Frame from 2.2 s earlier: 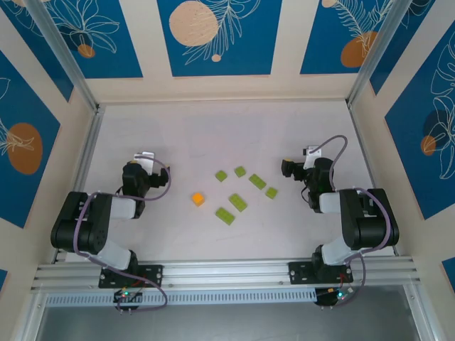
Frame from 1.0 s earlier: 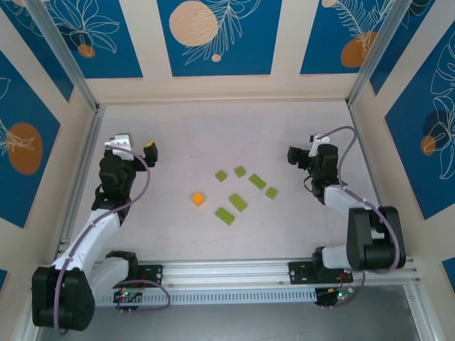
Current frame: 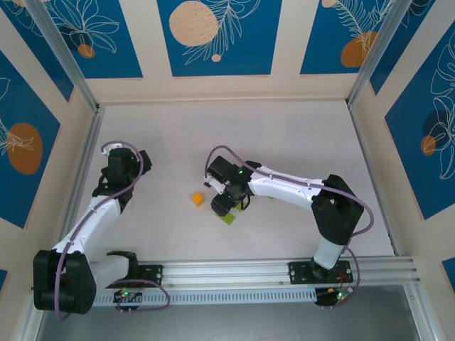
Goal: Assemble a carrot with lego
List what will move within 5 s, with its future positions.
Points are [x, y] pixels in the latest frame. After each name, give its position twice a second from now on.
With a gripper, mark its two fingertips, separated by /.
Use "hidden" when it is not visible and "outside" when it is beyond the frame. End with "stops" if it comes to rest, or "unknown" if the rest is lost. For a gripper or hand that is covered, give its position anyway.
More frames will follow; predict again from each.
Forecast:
long green lego brick: [225, 216] [225, 216] [225, 216] hidden hidden hidden hidden [197, 197] stops
robot's right gripper: [220, 208]/[230, 198] [222, 218]/[231, 208] [224, 221]/[231, 212] [225, 220]/[230, 214] [220, 213]/[226, 208] [201, 193]/[207, 189] [199, 197]/[205, 194] [197, 199]/[203, 195] stops

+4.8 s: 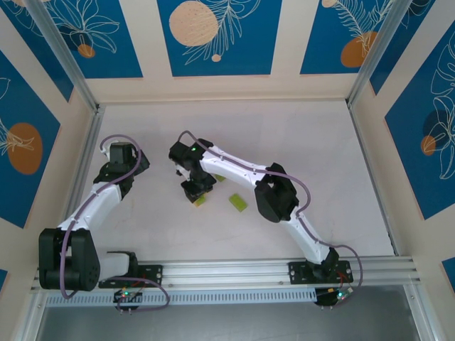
orange lego block: [198, 199] [198, 199] [201, 201] [210, 205] stops
long green lego brick: [197, 197] [197, 198] [199, 199] [210, 202] stops
long green lego brick: [238, 202] [238, 202] [238, 202] [238, 202] [238, 202] [238, 202] [238, 202] [238, 202] [232, 201] [222, 198] [212, 195]
robot's right gripper: [196, 200]/[202, 196] [196, 201]/[202, 197] [200, 200]/[205, 196] [209, 206]/[216, 201] [207, 205]/[220, 195] [231, 200]/[245, 191] [232, 204]/[243, 197] [234, 202]/[241, 198] [233, 198]/[240, 193] [211, 190]/[219, 185] [207, 195]/[214, 190]

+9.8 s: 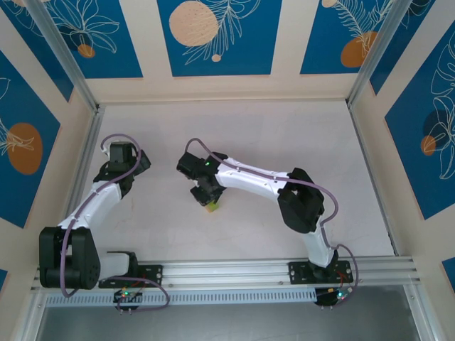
robot's right gripper: [206, 200]/[211, 195] [203, 197]/[208, 192] [202, 196]/[207, 191] [200, 199]/[210, 190] [207, 178]/[220, 169] [219, 173]/[231, 166] [217, 174]/[227, 168] [216, 175]/[225, 169] [217, 178]/[225, 172] [218, 177]/[224, 173] [221, 176]/[228, 172]

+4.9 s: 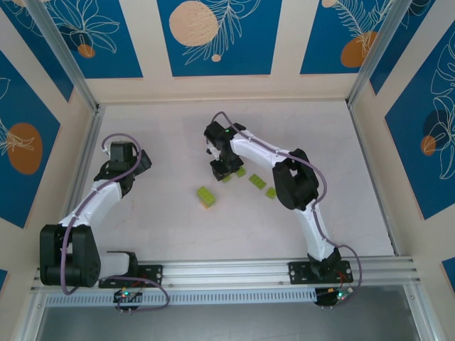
small square green lego brick: [225, 177] [219, 183] [212, 189] [209, 190] [208, 192] [207, 192] stops
robot's right gripper: [222, 178]/[228, 174] [211, 185]/[218, 181] [208, 190]/[215, 186] [206, 191]/[213, 187] [205, 193]/[211, 189] [204, 193]/[210, 189] [202, 193]/[209, 189] [203, 193]/[210, 189] stops

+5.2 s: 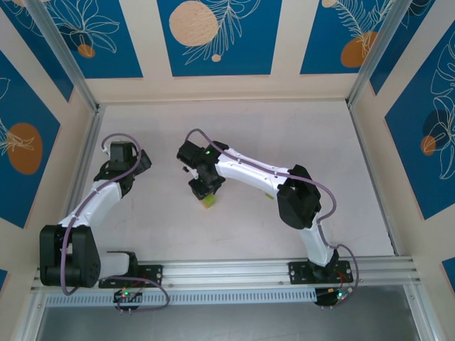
medium green lego brick: hidden hidden hidden [257, 182] [257, 182] [257, 182] [256, 180] [252, 172] hidden hidden hidden
robot's left gripper: [118, 171]/[141, 158] [118, 171]/[141, 158] [118, 171]/[141, 158] [118, 171]/[141, 158] [118, 171]/[141, 158] [118, 171]/[141, 158] [132, 163]/[153, 154] [163, 194]/[181, 192] [171, 210]/[189, 209] [177, 209]/[197, 212] [180, 210]/[200, 214]
robot's right gripper: [203, 196]/[209, 191] [203, 197]/[210, 191] [202, 202]/[214, 192] [229, 177]/[245, 169] [250, 186]/[264, 179] [253, 184]/[263, 180] [254, 184]/[260, 182] [244, 170]/[251, 167] [232, 166]/[239, 163] stops

